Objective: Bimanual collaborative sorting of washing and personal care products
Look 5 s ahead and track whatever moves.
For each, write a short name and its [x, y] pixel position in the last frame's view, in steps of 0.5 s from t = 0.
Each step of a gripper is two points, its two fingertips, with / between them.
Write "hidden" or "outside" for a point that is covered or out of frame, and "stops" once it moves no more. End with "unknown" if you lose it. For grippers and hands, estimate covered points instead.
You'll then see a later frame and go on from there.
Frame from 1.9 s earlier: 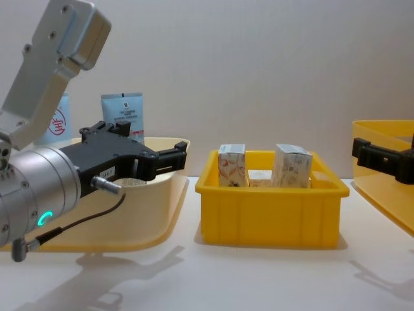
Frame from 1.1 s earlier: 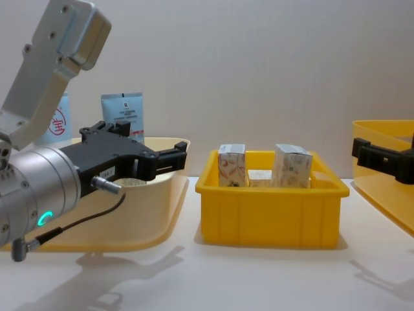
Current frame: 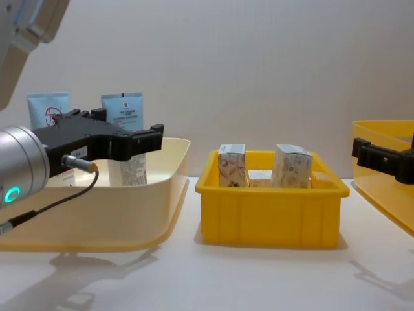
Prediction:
light blue facial cleanser tube with dense print: [126, 149] [126, 149] [126, 149] [126, 149] [126, 149] [126, 149] [128, 145] [129, 141] [135, 129] [159, 87] [184, 45]
left gripper: [100, 115]/[158, 132] [86, 121]/[142, 130] [78, 138]/[129, 140] [85, 143]/[133, 143] [96, 145]/[141, 144] [107, 146]/[149, 145] [113, 142]/[148, 141] [118, 139]/[146, 137] [128, 125]/[150, 123] [153, 72]/[173, 69] [177, 20]/[197, 15]

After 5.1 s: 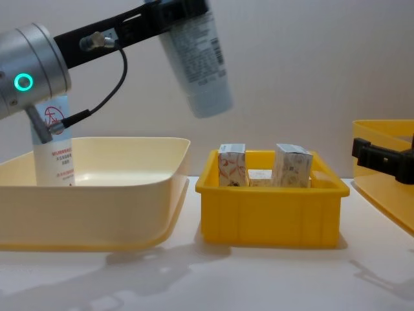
light blue facial cleanser tube with dense print: [189, 37] [230, 56] [251, 69] [257, 77] [260, 80] [260, 80] [260, 80] [261, 80] [257, 81] stops
left gripper: [182, 9]/[202, 4] [226, 32]/[247, 27] [248, 46]/[270, 41] [256, 55]/[278, 51] [258, 58]/[281, 54] [259, 59]/[281, 55] [259, 59]/[281, 55] [259, 59]/[282, 55] [259, 59]/[281, 55] [255, 60]/[286, 54] [251, 62]/[291, 53]
right gripper: [357, 147]/[413, 140] [357, 147]/[413, 140] [353, 143]/[410, 135] [347, 136]/[403, 128] [335, 129]/[385, 117] [309, 126]/[354, 112] [270, 124]/[314, 111] [230, 126]/[280, 112] [214, 132]/[267, 117] [214, 132]/[257, 119] [215, 131]/[248, 121]

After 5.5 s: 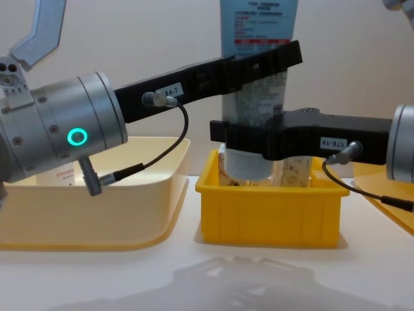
light blue facial cleanser tube with dense print: [255, 83] [299, 71] [326, 64] hidden hidden hidden hidden hidden hidden hidden hidden
right gripper: [215, 131]/[239, 123] [256, 117]/[282, 110] [309, 99]/[331, 93] [381, 74]/[390, 70] outside outside outside outside outside outside outside

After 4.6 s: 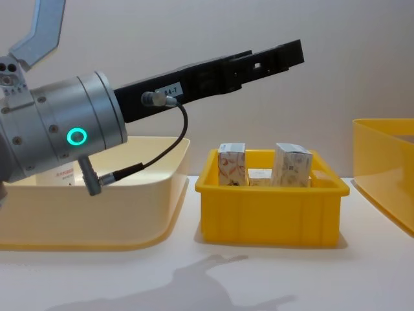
left gripper: [246, 60]/[299, 52] [246, 60]/[299, 52] [245, 63]/[296, 56] [215, 84]/[268, 85] [185, 105]/[239, 114] [155, 126]/[210, 143] [131, 128]/[187, 149] [125, 128]/[182, 150] stops
right gripper: outside outside outside outside outside [357, 147]/[413, 140] [355, 145]/[413, 138] [346, 138]/[404, 132] [328, 136]/[383, 132] [306, 142]/[361, 138] [286, 147]/[339, 143]

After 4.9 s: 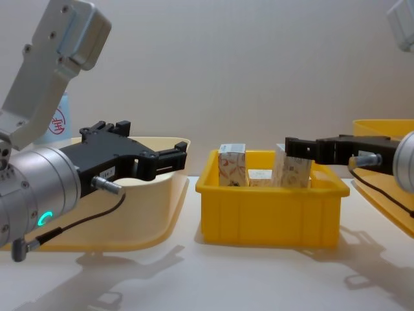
white carton with gray pattern: [290, 182] [290, 182] [290, 182] [290, 182] [290, 182] [289, 179] [291, 154] [312, 99] [368, 46] hidden hidden
right gripper: [289, 146]/[342, 143] [275, 150]/[328, 146] [268, 154]/[322, 151] [265, 160]/[319, 156] [271, 161]/[312, 159] [275, 158]/[306, 156] [280, 133]/[307, 132] [302, 79]/[330, 77] [362, 26]/[386, 24] outside outside

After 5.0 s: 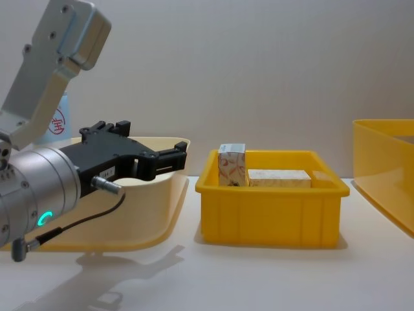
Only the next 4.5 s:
right gripper: outside outside outside [413, 125]/[413, 122] [413, 126]/[413, 121] [411, 111]/[413, 107] [405, 99]/[413, 96] [386, 116]/[413, 111] [370, 133]/[413, 127] [357, 147]/[413, 140]

